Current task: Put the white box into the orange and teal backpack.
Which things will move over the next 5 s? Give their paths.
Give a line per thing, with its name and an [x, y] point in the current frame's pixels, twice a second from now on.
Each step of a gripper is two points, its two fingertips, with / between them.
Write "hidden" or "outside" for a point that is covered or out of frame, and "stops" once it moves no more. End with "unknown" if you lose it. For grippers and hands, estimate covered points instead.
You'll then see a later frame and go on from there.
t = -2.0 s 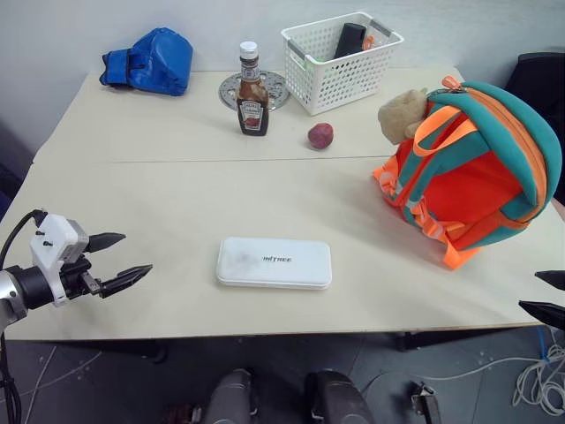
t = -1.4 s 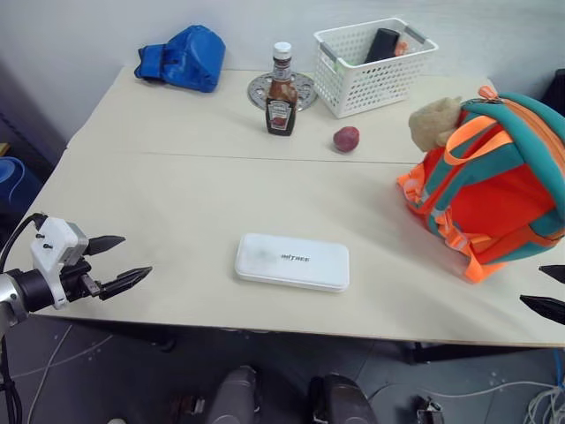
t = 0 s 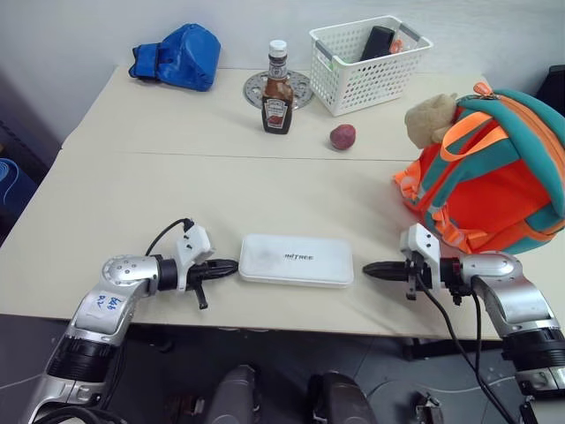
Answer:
white box: [297, 261] [298, 261] [298, 261] [299, 260] [301, 258] [301, 254] [261, 201] [251, 198] [240, 195] [215, 187] [202, 166]
orange and teal backpack: [494, 176] [491, 174] [490, 174] [490, 174] [489, 174] [489, 174] [497, 179] [489, 173] [481, 166] [472, 164] [388, 198]
beige plush keychain: [431, 121] [426, 119] [425, 120] [424, 120] [424, 120] [424, 120] [434, 123] [427, 115] [419, 107] [397, 124] [320, 202]
left gripper: [239, 268]/[239, 263] [225, 268]/[222, 262] [238, 261]/[233, 262] [266, 258]/[257, 263] [290, 259]/[280, 263] [279, 258]/[272, 261] [240, 215]/[235, 218] [233, 212]/[228, 214] [225, 209]/[222, 210] [202, 200]/[200, 201] [189, 181]/[186, 183]
right gripper: [362, 270]/[363, 268] [358, 263]/[358, 261] [356, 267]/[357, 265] [355, 272]/[357, 269] [355, 280]/[357, 276] [354, 282]/[357, 277] [418, 276]/[425, 268] [403, 224]/[409, 218] [388, 172]/[393, 168] [369, 185]/[378, 181] [369, 280]/[378, 268]

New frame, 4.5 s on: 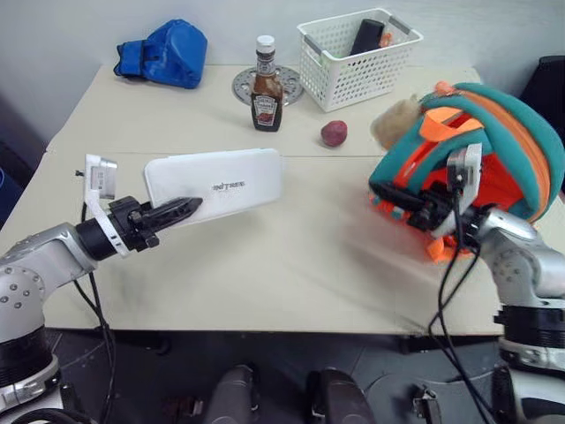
white box: [215, 187] [202, 166] [233, 127] [240, 154] [243, 149] [246, 145] [251, 159] [266, 138] [279, 146] hidden hidden
orange and teal backpack: [472, 164] [388, 198] [386, 195] [388, 198] [386, 196] [384, 193] [385, 193] [389, 194] [388, 194] [386, 193] [380, 191]
beige plush keychain: [397, 124] [320, 202] [316, 196] [320, 201] [318, 197] [315, 194] [314, 194] [316, 193] [317, 193] [311, 193] [305, 193]
left gripper: [202, 200]/[200, 201] [189, 181]/[186, 183] [207, 151]/[203, 150] [215, 176]/[212, 166] [220, 167]/[216, 156] [224, 158]/[219, 146] [226, 176]/[222, 161] [246, 150]/[241, 134] [256, 154]/[252, 138] [287, 167]/[283, 151] [318, 176]/[315, 159]
right gripper: [369, 185]/[378, 181] [369, 280]/[378, 268] [360, 271]/[369, 261] [361, 275]/[370, 264] [357, 272]/[366, 261] [353, 268]/[362, 258] [350, 269]/[359, 259] [350, 269]/[360, 259] [350, 269]/[360, 259] [344, 266]/[354, 256] [337, 263]/[347, 253]

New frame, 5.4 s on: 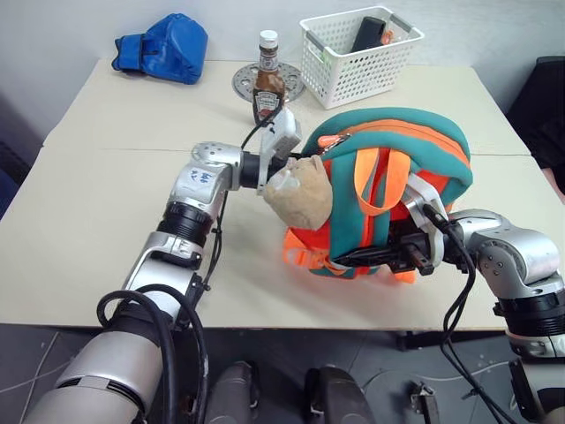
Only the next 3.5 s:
orange and teal backpack: [376, 189] [376, 188] [377, 186] [374, 185] [367, 184] [364, 184] stops
beige plush keychain: [299, 193] [298, 195] [301, 191] [279, 173] [246, 145] [233, 166] [239, 194] [244, 222]
left gripper: [343, 184]/[341, 166] [323, 193]/[319, 161] [317, 207]/[307, 162] [295, 190]/[283, 151] [257, 156]/[246, 125] [238, 176]/[229, 147] [241, 207]/[232, 177] [243, 238]/[235, 206]
right gripper: [331, 260]/[341, 250] [328, 254]/[337, 245] [325, 248]/[334, 240] [330, 248]/[339, 239] [341, 249]/[350, 241] [344, 249]/[354, 238] [340, 251]/[353, 235] [337, 253]/[352, 231]

